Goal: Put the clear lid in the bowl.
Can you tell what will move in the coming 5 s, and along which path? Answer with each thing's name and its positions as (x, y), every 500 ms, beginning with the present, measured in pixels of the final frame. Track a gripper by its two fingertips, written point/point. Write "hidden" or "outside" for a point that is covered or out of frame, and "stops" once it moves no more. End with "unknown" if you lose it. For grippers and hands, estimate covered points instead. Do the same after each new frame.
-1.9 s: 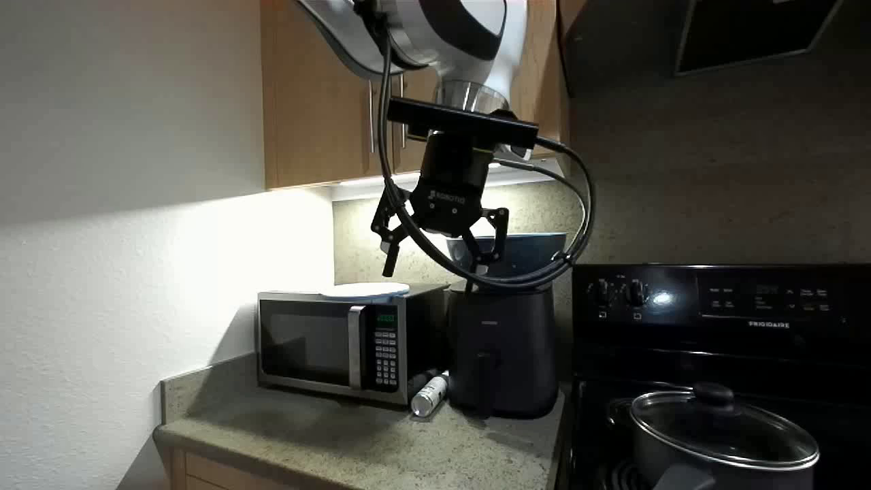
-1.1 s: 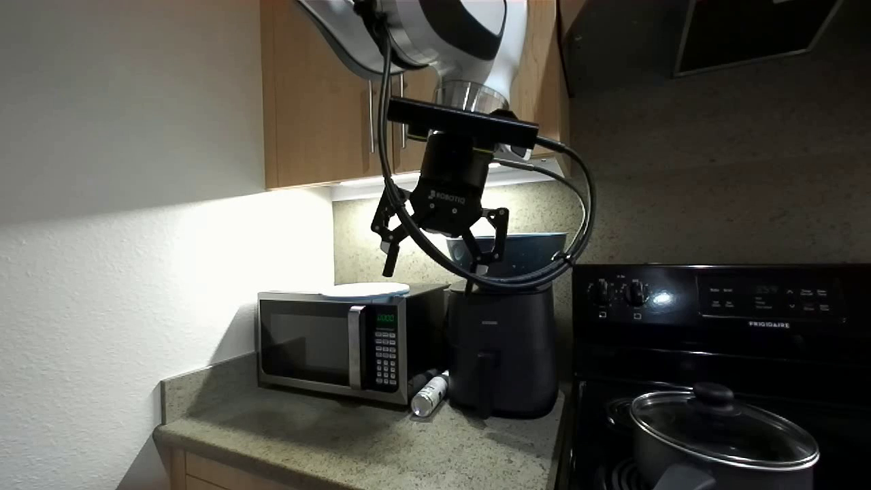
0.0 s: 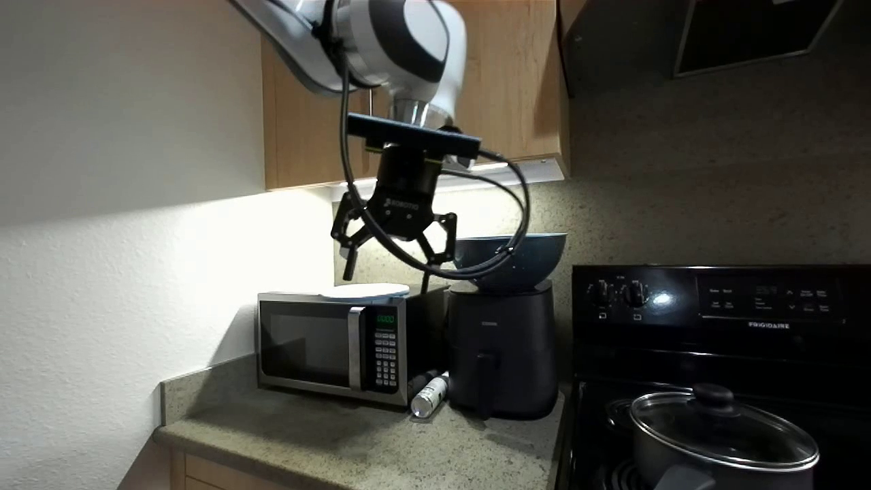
gripper: (424, 294)/(355, 281) (368, 296)/(298, 286) (379, 289)/(322, 285) (384, 291)/(337, 290) (371, 281)/(328, 279) (364, 275)/(323, 272) (340, 300)/(304, 289) (338, 304)/(304, 291) (352, 304)/(325, 288) (354, 309)/(329, 291) (347, 317)/(325, 298)

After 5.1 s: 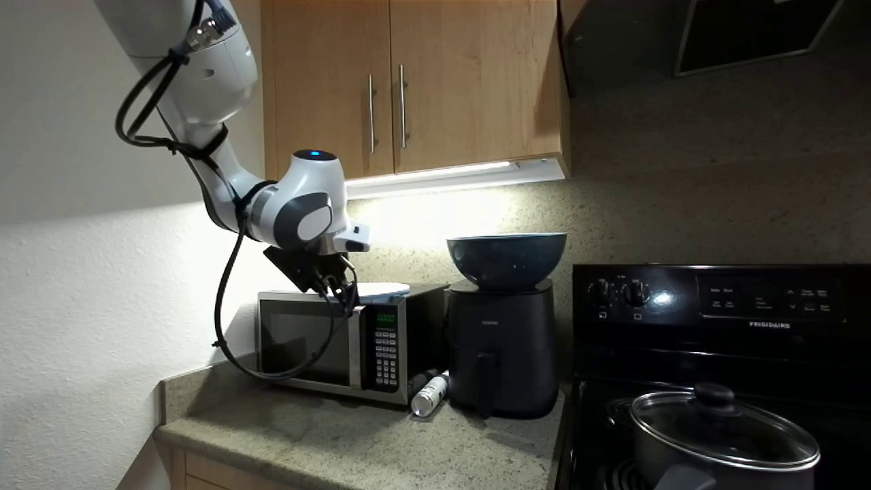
clear lid with blue rim: (365, 290) (365, 290) (365, 290) (365, 290) (363, 290) (347, 289) stops
gripper: (347, 317)/(325, 297) (340, 306)/(327, 281) (352, 304)/(337, 279) (368, 307)/(352, 284) (368, 304)/(359, 292) (366, 296)/(365, 295) (367, 300)/(361, 291) (341, 304)/(327, 284) (328, 305)/(311, 282) (341, 306)/(325, 282) (352, 300)/(343, 286)

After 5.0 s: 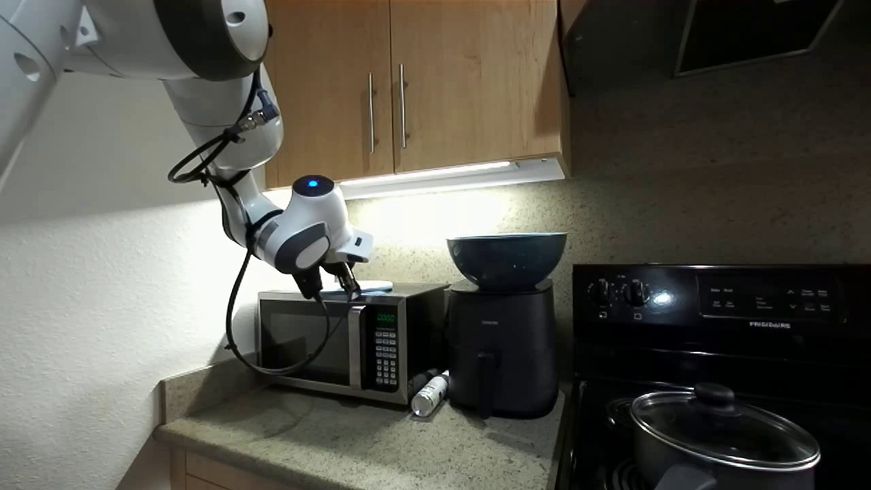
clear lid with blue rim: (351, 287) (347, 282) (350, 270) (362, 255) (397, 218) (433, 209) (468, 200) (499, 196) (510, 210) (520, 224) (528, 237)
gripper: (352, 300)/(343, 286) (352, 287)/(349, 282) (354, 259)/(352, 256) (356, 237)/(354, 234) (390, 200)/(388, 197) (414, 183)/(412, 180) (460, 176)/(459, 172) (493, 168)/(492, 164) (477, 185)/(476, 181) (504, 201)/(503, 198) (524, 215)/(523, 212)

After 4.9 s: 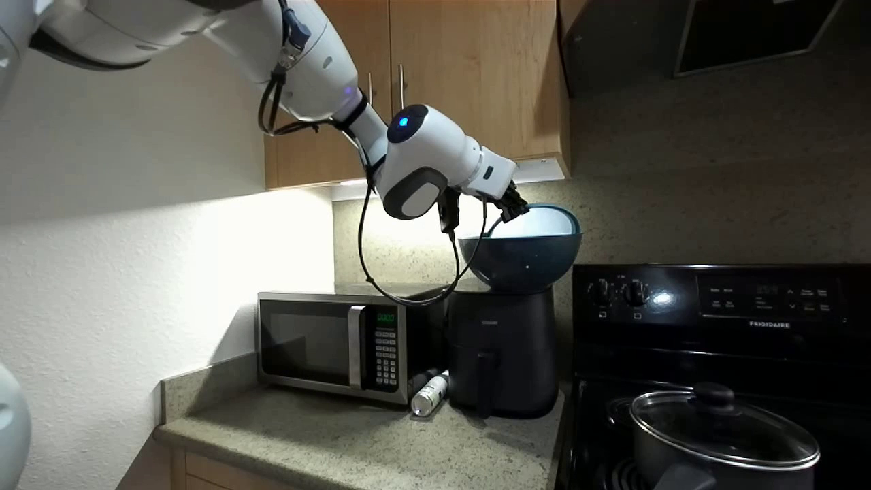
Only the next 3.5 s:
clear lid with blue rim: (532, 237) (516, 236) (506, 235) hidden hidden hidden hidden hidden
gripper: (524, 211)/(523, 208) (516, 216)/(515, 212) (479, 200)/(475, 189) (471, 210)/(463, 186) (469, 209)/(459, 181) (476, 220)/(465, 192) (502, 216)/(489, 186) (498, 209)/(483, 180)

